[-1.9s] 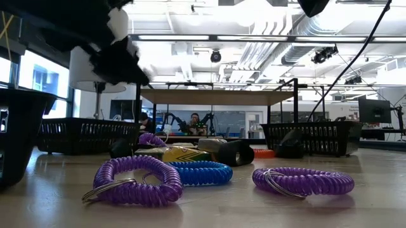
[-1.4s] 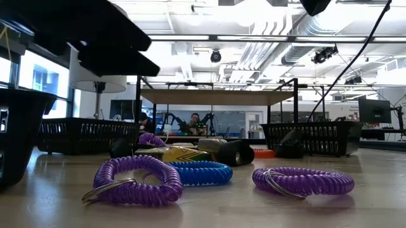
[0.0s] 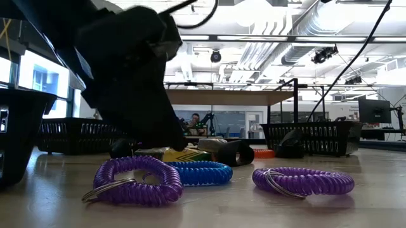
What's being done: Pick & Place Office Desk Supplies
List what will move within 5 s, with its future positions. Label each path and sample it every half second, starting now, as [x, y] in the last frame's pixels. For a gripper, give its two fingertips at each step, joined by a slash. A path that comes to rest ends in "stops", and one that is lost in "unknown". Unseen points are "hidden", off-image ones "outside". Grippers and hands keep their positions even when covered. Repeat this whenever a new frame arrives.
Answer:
yellow and green crayon box: [173, 156] [171, 156] [168, 156] [168, 135] hidden hidden hidden hidden hidden hidden hidden
black plastic basket: [14, 138] [14, 138] [14, 138] [14, 138] [14, 138] [14, 138] [14, 138] [18, 138] [23, 139] stops
robot's left gripper: [168, 153]/[181, 151] [160, 171]/[172, 175] [156, 175]/[161, 179] [162, 139]/[163, 137] outside outside outside outside outside [5, 15]/outside [10, 6]/outside
robot's right gripper: outside outside outside outside outside outside outside outside outside outside/[335, 21] [321, 14]/[309, 39]

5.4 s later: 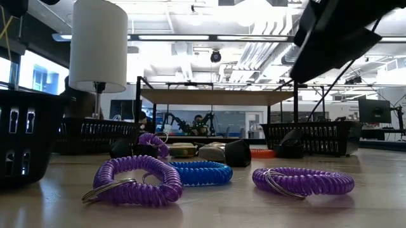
purple coil keychain: [303, 181] [303, 181] [302, 181] [303, 169] [324, 106] [341, 60] [327, 104] hidden hidden hidden hidden
robot's left gripper: [11, 7]/outside [18, 4]/outside [19, 1]/outside outside [115, 19]/outside [179, 51]/[166, 43] [160, 69]/[144, 61] [121, 49]/[90, 35] [124, 43]/[93, 29] [141, 45]/[115, 36] [25, 47]/outside
robot's right gripper: [336, 35]/[303, 76] [346, 100]/[296, 108] [343, 191]/[296, 171] outside/[304, 218] [363, 165]/[363, 165] [342, 56]/[342, 56] [328, 102]/[328, 102] [325, 122]/[328, 120] [303, 75]/[312, 72] [323, 10]/[309, 30] [230, 119]/[233, 113]

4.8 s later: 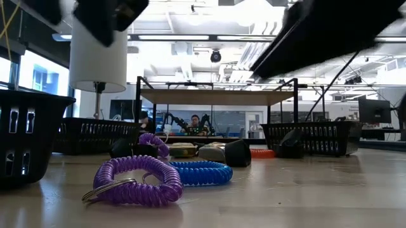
black pencil sharpener: [237, 153] [237, 153] [237, 153] [236, 155] [233, 156] [220, 67] hidden hidden hidden hidden hidden
robot's left gripper: [99, 42]/[46, 20] outside outside outside outside [58, 16]/outside outside outside outside outside outside
robot's right gripper: [257, 79]/[253, 77] [228, 135]/[235, 130] [241, 149]/[246, 141] [235, 168]/[241, 160] [241, 180]/[241, 179] [236, 71]/[236, 71] outside outside outside outside outside

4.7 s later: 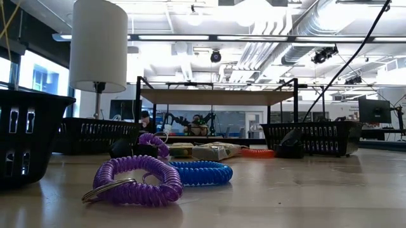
black pencil sharpener: hidden hidden hidden [67, 49] [76, 88] [82, 110] [83, 113] hidden hidden hidden hidden
robot's left gripper: outside outside outside [67, 45]/[66, 45] [68, 102]/[67, 102] [80, 113]/[79, 113] [79, 117]/[78, 115] [85, 101]/[86, 97] [102, 51]/[98, 42] [136, 59]/[124, 55] [153, 111]/[144, 113]

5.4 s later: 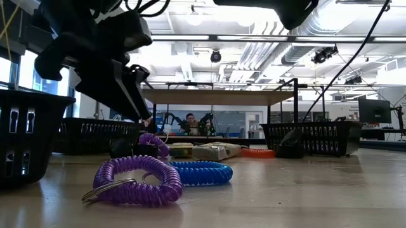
purple coil keychain: [153, 145] [157, 146] [160, 145] [163, 145] [166, 144] [169, 143] [172, 144] [174, 145] [176, 147] [178, 148] [180, 148]
robot's left gripper: [148, 117]/[138, 119] [155, 133]/[142, 141] [161, 140]/[147, 149] [165, 137]/[155, 146] [166, 136]/[161, 142] [164, 138]/[163, 140] [165, 138]/[164, 138] [166, 137]/[163, 139] [164, 140]/[161, 143] [164, 141]/[162, 143] [168, 155]/[168, 158]

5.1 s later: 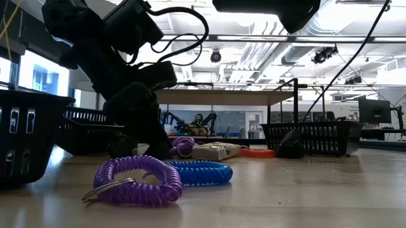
purple coil keychain: [180, 148] [180, 148] [179, 148] [179, 144] [180, 95] [167, 37] [162, 18] [167, 20] [177, 27] [227, 51] [276, 74]
robot's left gripper: [168, 155]/[168, 157] [168, 153]/[167, 155] [168, 153]/[168, 153] [167, 149]/[167, 149] [172, 97]/[172, 97] [155, 25]/[155, 25] [152, 33]/[152, 33] [156, 19]/[156, 19] [152, 15]/[151, 15] [158, 21]/[146, 11] [157, 21]/[146, 10]
robot's right gripper: outside/[222, 3] outside/[225, 9] outside/[225, 9] outside/[225, 9] outside/[223, 9] outside/[216, 27] outside/[187, 33] [162, 16]/[179, 44] [169, 27]/[170, 28] [183, 52]/[183, 53] [269, 64]/[269, 64]

